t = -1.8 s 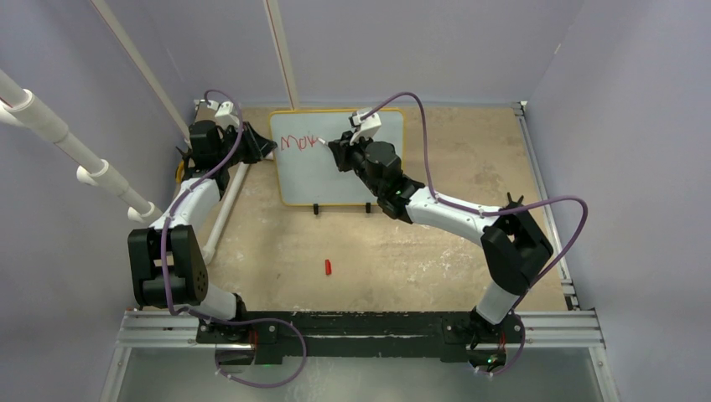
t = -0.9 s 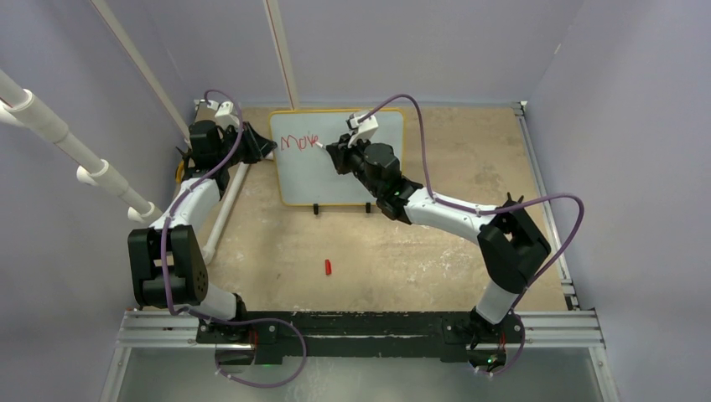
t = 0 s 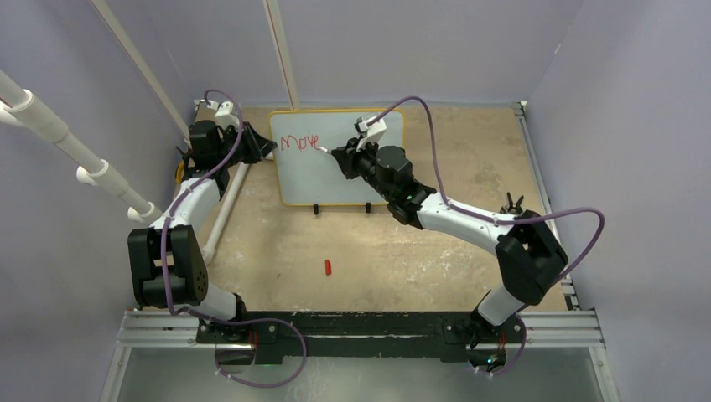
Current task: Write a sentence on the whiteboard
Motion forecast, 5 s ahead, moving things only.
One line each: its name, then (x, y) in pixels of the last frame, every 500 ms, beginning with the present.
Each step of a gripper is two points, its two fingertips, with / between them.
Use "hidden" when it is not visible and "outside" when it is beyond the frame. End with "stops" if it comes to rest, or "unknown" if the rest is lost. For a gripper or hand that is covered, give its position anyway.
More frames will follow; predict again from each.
white marker with red ink: (330, 152) (348, 148) (345, 145) (342, 141) (340, 141) (343, 155) (339, 152) (336, 150) (337, 152) (342, 149) (347, 149)
robot's right gripper: (333, 150)/(335, 149) (350, 145)/(352, 145) (353, 140)/(354, 139) (350, 138)/(351, 138) (345, 136)/(346, 135) (347, 152)/(348, 152) (339, 155)/(341, 155) (339, 145)/(341, 145) (340, 148)/(342, 148) (347, 143)/(349, 142) (355, 145)/(357, 144)

